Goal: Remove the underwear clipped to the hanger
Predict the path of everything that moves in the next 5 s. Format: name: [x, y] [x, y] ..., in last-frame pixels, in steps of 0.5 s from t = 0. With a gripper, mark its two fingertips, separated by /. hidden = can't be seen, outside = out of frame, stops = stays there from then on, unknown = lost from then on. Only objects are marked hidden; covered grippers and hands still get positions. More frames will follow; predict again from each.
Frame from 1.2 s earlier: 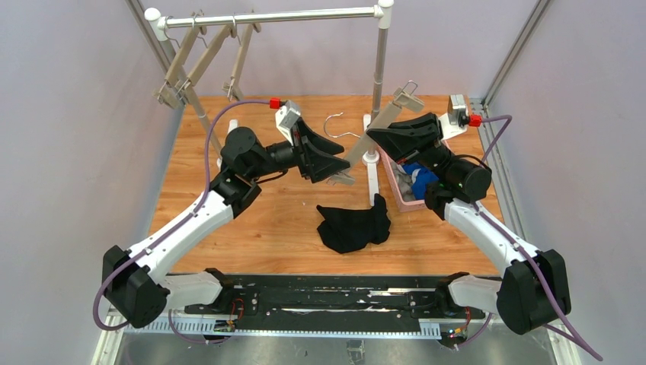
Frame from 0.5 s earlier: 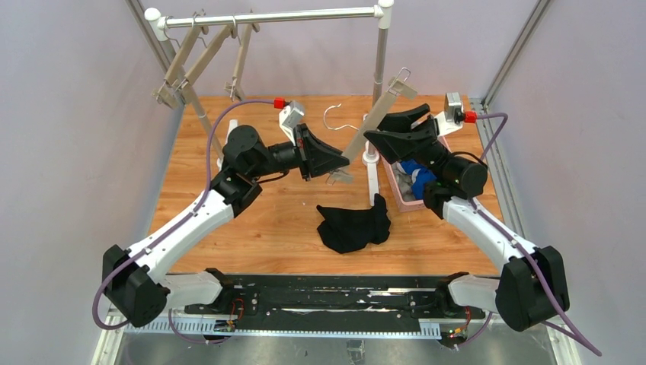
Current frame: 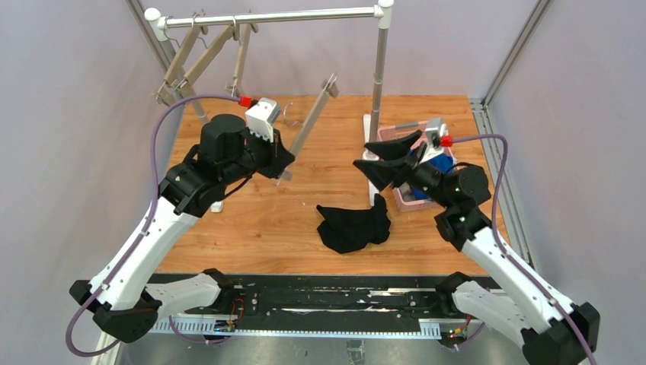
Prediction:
beige wooden clip hanger: [306, 129] [283, 134] [288, 105] [286, 83] [281, 67] [283, 61] [279, 51] [279, 43] [282, 43] [274, 55] [274, 55]
black underwear: [354, 226] [354, 226] [351, 228] [353, 227] [388, 183] [430, 125] [430, 161] [427, 168] [427, 168] [425, 168] [421, 168]
robot's left gripper: [293, 156]/[294, 156] [273, 154]/[274, 154] [277, 127]/[278, 127] [275, 108]/[276, 109] [271, 92]/[272, 92] [272, 87]/[273, 87] [269, 81]/[270, 81] [271, 70]/[272, 71] [272, 70]/[281, 70] [258, 67]/[279, 69] [237, 77]/[263, 79]
robot's right gripper: [355, 159]/[364, 143] [342, 231]/[353, 217] [332, 248]/[338, 239] [338, 231]/[339, 230] [400, 165]/[402, 165] [447, 115]/[449, 115] [427, 160]/[428, 159] [417, 171]/[418, 171] [416, 171]/[417, 171] [409, 169]/[422, 167] [420, 149]/[437, 148]

